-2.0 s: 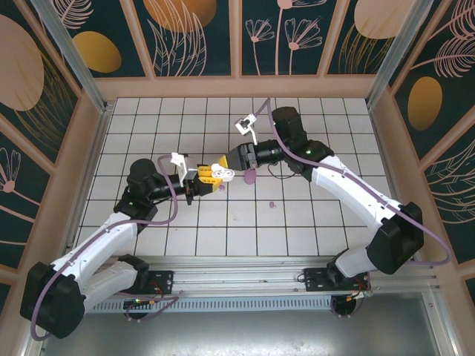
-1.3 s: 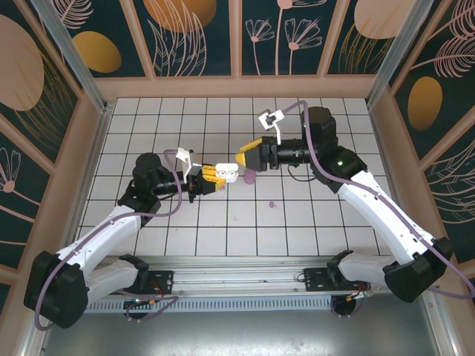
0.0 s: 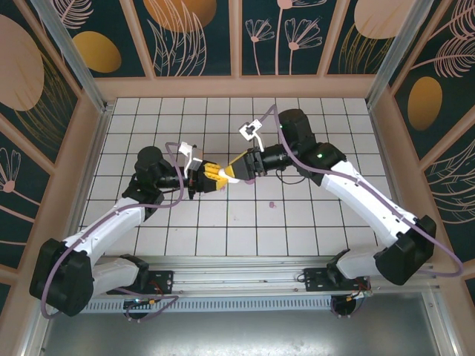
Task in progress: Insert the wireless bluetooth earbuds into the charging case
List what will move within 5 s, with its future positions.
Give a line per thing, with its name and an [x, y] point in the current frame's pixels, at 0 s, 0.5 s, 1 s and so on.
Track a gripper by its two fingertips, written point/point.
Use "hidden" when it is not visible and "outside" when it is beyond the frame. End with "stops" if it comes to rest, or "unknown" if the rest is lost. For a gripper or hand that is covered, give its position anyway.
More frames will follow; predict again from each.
white charging case: [229, 175] [227, 171] [227, 168] [227, 165] [223, 158] [208, 158] stops
purple charging case: [250, 176] [250, 176] hidden hidden [250, 176] [250, 176] [250, 176] [250, 176] hidden hidden [240, 166]
robot's left gripper: [226, 174]/[226, 177] [224, 170]/[225, 173] [225, 170]/[225, 173] [224, 165]/[225, 171] [192, 146]/[212, 166] [176, 154]/[200, 168] [179, 156]/[202, 170] [184, 156]/[206, 169] [184, 159]/[207, 172] [190, 159]/[209, 175] [209, 163]/[217, 188]
robot's right gripper: [226, 172]/[230, 167] [236, 170]/[244, 164] [232, 172]/[237, 166] [230, 171]/[231, 169] [225, 161]/[228, 161] [209, 162]/[212, 162] [219, 157]/[231, 158] [242, 172]/[259, 175] [243, 180]/[257, 181] [250, 179]/[257, 178] [241, 176]/[246, 170]

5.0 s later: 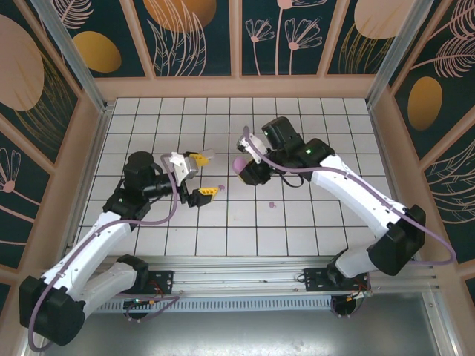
purple charging case: [240, 166] [237, 175] [245, 182] [252, 189] [254, 190] hidden hidden hidden [243, 183] [243, 183] hidden
robot's left gripper: [209, 163]/[217, 188] [212, 162]/[219, 186] [195, 166]/[209, 180] [202, 175]/[217, 187] [237, 185]/[254, 192] [254, 193]/[272, 190] [246, 198]/[263, 195] [241, 188]/[260, 187] [227, 173]/[245, 173] [221, 178]/[236, 175] [236, 186]/[252, 182]
robot's right gripper: [241, 176]/[246, 170] [238, 185]/[242, 177] [254, 193]/[261, 194] [249, 188]/[262, 193] [275, 169]/[288, 176] [293, 176]/[305, 184] [295, 180]/[307, 188] [294, 180]/[304, 187] [274, 187]/[285, 193] [255, 179]/[265, 181] [280, 182]/[290, 186]

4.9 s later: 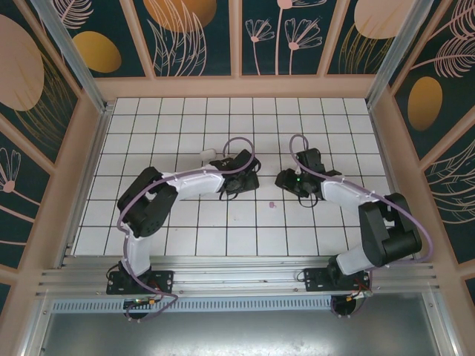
purple charging case: hidden hidden hidden [250, 161] [247, 175] [240, 172] [242, 165] [243, 157] [243, 157] [244, 159] [240, 165]
robot's left gripper: [236, 187]/[252, 183] [238, 185]/[250, 182] [238, 177]/[247, 179] [250, 162]/[256, 171] [249, 173]/[253, 183] [237, 160]/[248, 179] [228, 157]/[240, 178] [235, 154]/[244, 171] [238, 157]/[243, 167] [238, 160]/[242, 167] [229, 165]/[231, 173]
robot's right gripper: [279, 182]/[288, 186] [283, 180]/[292, 185] [288, 168]/[297, 174] [265, 160]/[273, 162] [250, 173]/[256, 173] [249, 171]/[250, 172] [257, 155]/[257, 157] [251, 154]/[251, 156] [249, 155]/[250, 157] [249, 150]/[253, 157] [242, 169]/[251, 159]

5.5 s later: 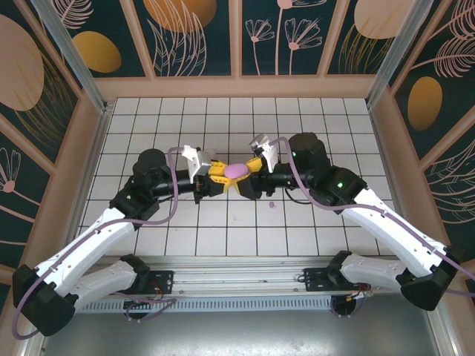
purple charging case: [236, 171] [236, 168] [235, 171] [234, 173] [226, 171] [212, 171] [210, 174] [208, 176] [207, 177] [209, 175] [214, 173]
robot's left gripper: [230, 171]/[232, 178] [230, 170]/[233, 176] [231, 174]/[232, 180] [227, 172]/[229, 178] [219, 171]/[222, 177] [204, 173]/[209, 178] [199, 177]/[203, 182] stops
robot's right gripper: [234, 183]/[243, 169] [238, 175]/[246, 166] [244, 157]/[255, 152] [244, 158]/[256, 154] [252, 172]/[262, 171] [234, 194]/[241, 195] [222, 183]/[227, 182] [223, 189]/[228, 187] [220, 189]/[225, 187] [220, 189]/[223, 188] [230, 188]/[232, 187]

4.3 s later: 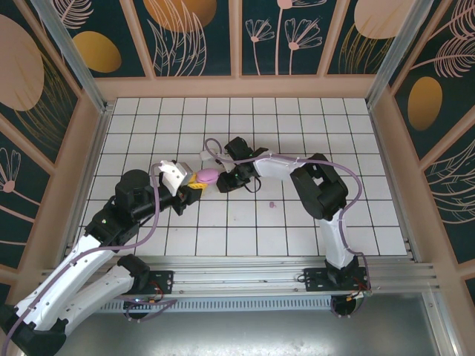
purple charging case: [207, 177] [212, 174] [217, 171] [223, 168] [226, 166] [226, 167] [226, 168] [226, 168] [226, 169] [226, 170] [229, 172]
purple earbud: hidden hidden hidden [239, 177] [228, 177] [225, 170] [224, 168] [224, 170] [222, 171] [223, 173] [227, 175]
robot's left gripper: [199, 178]/[204, 183] [200, 178]/[204, 183] [205, 174]/[210, 179] [217, 167]/[221, 172] [219, 167]/[223, 172] [219, 168]/[222, 174] [220, 169]/[223, 175] [220, 170]/[223, 175] [220, 171]/[223, 176] [220, 172]/[223, 178] [222, 175]/[225, 181]
robot's right gripper: [220, 189]/[225, 188] [223, 190]/[225, 189] [238, 177]/[240, 177] [243, 179]/[245, 179] [230, 175]/[231, 175] [228, 171]/[229, 171] [228, 170]/[229, 169] [226, 170]/[228, 169] [223, 172]/[228, 171] [222, 171]/[230, 169] [229, 165]/[238, 165]

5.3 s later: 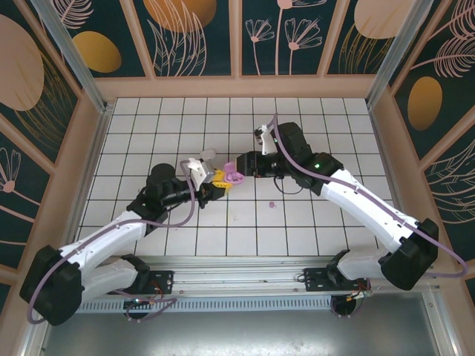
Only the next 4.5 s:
purple charging case: [233, 174] [245, 182] [240, 178] [235, 174] [231, 176] stops
purple earbud: [272, 205] [272, 205] hidden hidden hidden hidden hidden hidden [232, 175] [235, 174]
robot's left gripper: [227, 177]/[230, 183] [239, 182]/[240, 187] [234, 173]/[236, 177] [228, 174]/[231, 179] stops
robot's right gripper: [236, 165]/[245, 165] [251, 160]/[259, 161] [267, 181]/[275, 182] [266, 202]/[272, 201] [269, 204]/[275, 203] [271, 203]/[274, 202] [255, 180]/[256, 180] [238, 186]/[239, 185] [236, 170]/[237, 170] [238, 170]/[239, 170]

